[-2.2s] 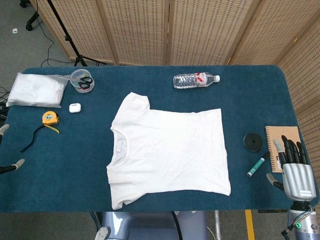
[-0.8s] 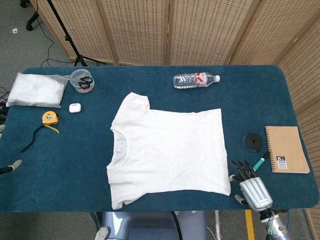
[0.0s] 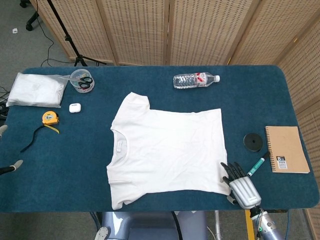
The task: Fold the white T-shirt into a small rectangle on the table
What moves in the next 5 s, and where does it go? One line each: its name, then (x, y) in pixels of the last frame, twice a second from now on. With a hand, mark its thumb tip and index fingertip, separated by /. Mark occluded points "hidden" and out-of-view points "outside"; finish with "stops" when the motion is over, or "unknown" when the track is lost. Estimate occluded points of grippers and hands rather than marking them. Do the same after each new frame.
white T-shirt: (165, 151) (165, 151) (165, 151) (165, 150) (165, 150) (165, 150) (166, 149) (166, 149) (163, 156) (160, 167) (160, 170)
left robot hand: (22, 160)/(7, 126) (23, 161)/(8, 126) (40, 168)/(36, 137) (71, 188)/(76, 167) (101, 207)/(112, 196) (110, 208)/(120, 198) (113, 204)/(120, 199) (112, 202)/(117, 200) (103, 211)/(108, 208) (98, 227)/(103, 222) (98, 222)/(104, 217)
right robot hand: (227, 197)/(221, 181) (225, 191)/(221, 182) (225, 188)/(221, 182) (226, 187)/(222, 181) (227, 186)/(224, 180) (229, 185)/(227, 179) (231, 184)/(229, 177) (230, 185)/(229, 179) (227, 200)/(221, 192) (225, 214)/(216, 206) (224, 213)/(215, 206)

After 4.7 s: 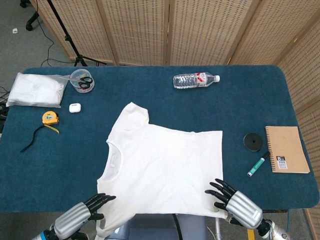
white T-shirt: (159, 170) (160, 170) (162, 152) (164, 144) stops
left robot hand: (97, 233)/(102, 227) (99, 214)/(106, 210) (107, 161)/(112, 153) (116, 137)/(120, 130) (121, 130)/(125, 123) (123, 123)/(127, 116) (121, 116)/(125, 110) (119, 111)/(123, 103) (123, 107)/(126, 92) (120, 116)/(126, 95) (112, 129)/(121, 107)
right robot hand: (226, 218)/(215, 211) (223, 210)/(215, 203) (226, 166)/(221, 158) (229, 147)/(225, 138) (228, 146)/(225, 120) (238, 152)/(239, 119) (247, 155)/(250, 121) stops

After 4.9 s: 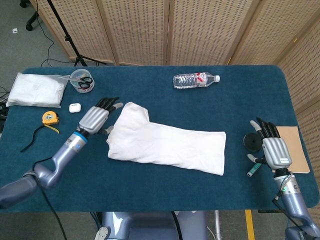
white T-shirt: (163, 142) (163, 142) (163, 142) (163, 142) (163, 142) (163, 142) (158, 143) (135, 142) (104, 139) (92, 138) (87, 138)
left robot hand: (113, 127)/(122, 104) (106, 136)/(116, 120) (102, 143)/(113, 131) (106, 143)/(117, 133) (109, 143)/(118, 135) (110, 141)/(117, 136) (103, 138)/(108, 134) (79, 134)/(83, 127) (44, 129)/(49, 121) (36, 125)/(40, 116) (41, 124)/(47, 115)

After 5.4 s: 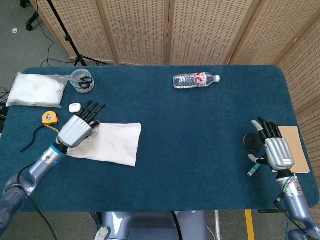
white T-shirt: (102, 143) (108, 142) stops
left robot hand: (91, 135)/(98, 130) (114, 145)/(119, 140) (126, 148)/(132, 144) (126, 144)/(136, 130) (122, 142)/(137, 118) (121, 153)/(136, 129) (123, 154)/(138, 132) (103, 133)/(114, 112) (97, 123)/(101, 116) (99, 127)/(104, 116) (99, 128)/(103, 121)

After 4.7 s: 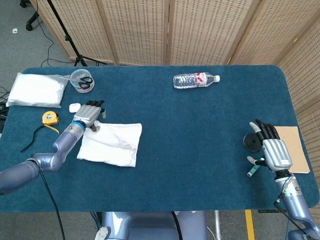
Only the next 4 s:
left robot hand: (99, 127)/(105, 118) (99, 129)/(102, 123) (98, 127)/(101, 124) (97, 126)/(100, 122) (100, 122)/(103, 118) (116, 118)/(120, 114) (132, 118)/(137, 113) (133, 115)/(143, 99) (121, 115)/(132, 88)

